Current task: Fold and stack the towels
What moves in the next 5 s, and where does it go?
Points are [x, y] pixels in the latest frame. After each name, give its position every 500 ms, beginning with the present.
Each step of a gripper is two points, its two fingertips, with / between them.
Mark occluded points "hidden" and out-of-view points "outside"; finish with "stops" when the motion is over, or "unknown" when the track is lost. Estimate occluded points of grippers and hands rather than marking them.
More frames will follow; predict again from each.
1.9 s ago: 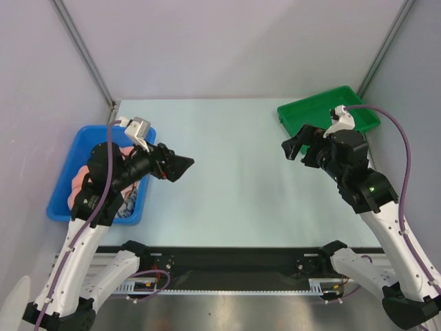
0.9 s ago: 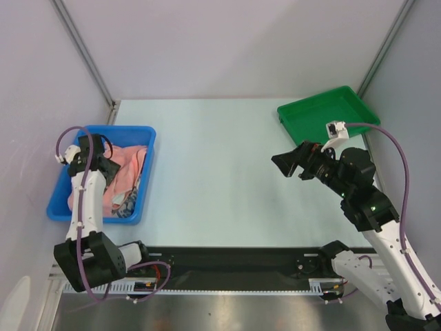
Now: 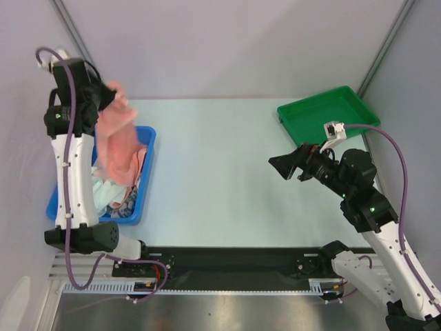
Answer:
salmon pink towel: [118, 139] [196, 164] [223, 204] [226, 205] [226, 205] [230, 205] [232, 204] [232, 204] [235, 201] [232, 144] [232, 158]
robot's left gripper: [111, 91]/[111, 91] [228, 161]/[228, 161] [234, 209]/[250, 214] [170, 174]/[187, 167] [171, 183]/[188, 176] [175, 166]/[190, 160] [183, 159]/[194, 157] [189, 157]/[190, 157] [198, 149]/[198, 149] [176, 100]/[176, 100] [149, 121]/[149, 121]
robot's right gripper: [270, 159]/[287, 156] [278, 155]/[298, 156] [266, 151]/[281, 153] [239, 158]/[247, 159] [245, 161]/[245, 161] [260, 168]/[260, 168] [261, 165]/[261, 165] [261, 165]/[261, 165] [263, 153]/[263, 153] [280, 108]/[280, 108] [326, 126]/[326, 126]

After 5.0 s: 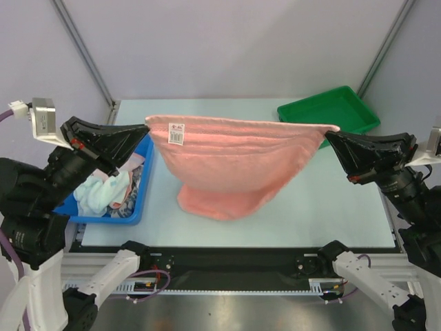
salmon pink towel: [232, 159] [229, 147] [228, 123] [229, 121] [230, 145] [226, 147] [227, 146] [226, 157] [225, 173] [225, 175] [227, 178]
robot's left gripper: [148, 122]/[148, 122] [168, 66]/[168, 66] [182, 64]/[182, 64] [142, 87]/[142, 87] [140, 94]/[140, 94] [184, 37]/[184, 37] [193, 72]/[193, 72] [187, 95]/[187, 95] [184, 134]/[184, 134] [185, 158]/[185, 158] [183, 178]/[185, 178]
robot's right gripper: [326, 127]/[326, 127] [294, 71]/[294, 71] [272, 61]/[272, 61] [304, 91]/[304, 91] [318, 90]/[318, 90] [281, 44]/[281, 44] [267, 73]/[267, 73] [266, 109]/[266, 109] [261, 142]/[261, 142] [266, 169]/[266, 169] [270, 188]/[271, 188]

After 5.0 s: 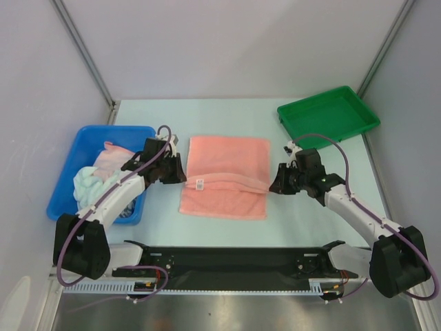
robot's left gripper: [181, 179]/[185, 179] [178, 182]/[190, 181] [188, 183]/[200, 181] [183, 195]/[190, 194] [185, 171]/[185, 171] [188, 181]/[188, 181] [185, 194]/[186, 194] [184, 202]/[190, 200] [187, 202]/[187, 202] [185, 190]/[185, 190] [178, 206]/[178, 206]
robot's right gripper: [270, 189]/[272, 189] [270, 188]/[277, 190] [263, 188]/[270, 189] [269, 199]/[276, 200] [272, 177]/[272, 177] [267, 186]/[267, 186] [267, 201]/[268, 201] [269, 206]/[274, 207] [269, 206]/[269, 206] [266, 199]/[266, 199] [266, 219]/[266, 219]

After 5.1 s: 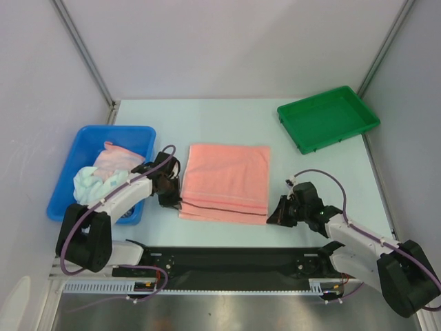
robot's left gripper: [180, 208]/[180, 208] [183, 212]/[183, 212] [181, 216]/[181, 216] [182, 225]/[182, 225] [176, 214]/[191, 212] [189, 167]/[201, 164] [184, 141]/[198, 141] [184, 149]/[196, 150] [189, 149]/[190, 149] [186, 144]/[190, 144] [190, 152]/[192, 152]
robot's right gripper: [267, 221]/[267, 221] [269, 217]/[269, 217] [271, 219]/[271, 219] [272, 226]/[272, 226] [270, 217]/[276, 219] [265, 154]/[273, 155] [264, 144]/[271, 143] [266, 153]/[269, 153] [269, 151]/[269, 151] stops

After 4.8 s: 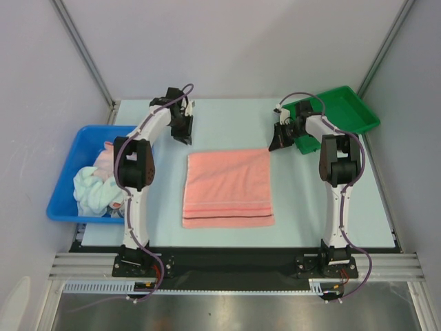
robot's left gripper: [189, 144]/[191, 144] [190, 160]/[193, 160] [187, 141]/[197, 142] [191, 151]/[200, 153] [196, 153]/[196, 153] [186, 137]/[190, 137] [185, 148]/[192, 149] [185, 150]/[192, 150] [190, 154]/[196, 154] [187, 153]/[195, 153] [185, 150]/[194, 151]

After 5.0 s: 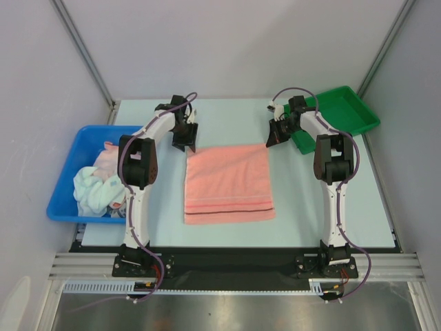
salmon pink towel: [229, 185] [229, 185] [229, 182] [227, 164] [229, 125] [239, 135] [237, 157] [230, 165] [229, 164] [229, 172] [229, 179]
robot's left gripper: [185, 151]/[194, 151] [186, 152]/[193, 152] [191, 151]/[191, 151] [188, 127]/[188, 127] [178, 90]/[178, 90] [184, 113]/[184, 113] [184, 121]/[184, 121] [191, 125]/[191, 125] [190, 130]/[190, 130] [186, 145]/[186, 145] [186, 172]/[186, 172]
robot's right gripper: [268, 146]/[268, 146] [268, 146]/[268, 146] [267, 145]/[267, 145] [269, 125]/[269, 125] [280, 90]/[280, 90] [293, 106]/[293, 106] [281, 119]/[281, 119] [268, 129]/[268, 129] [270, 128]/[270, 128] [272, 150]/[272, 150] [272, 170]/[272, 170]

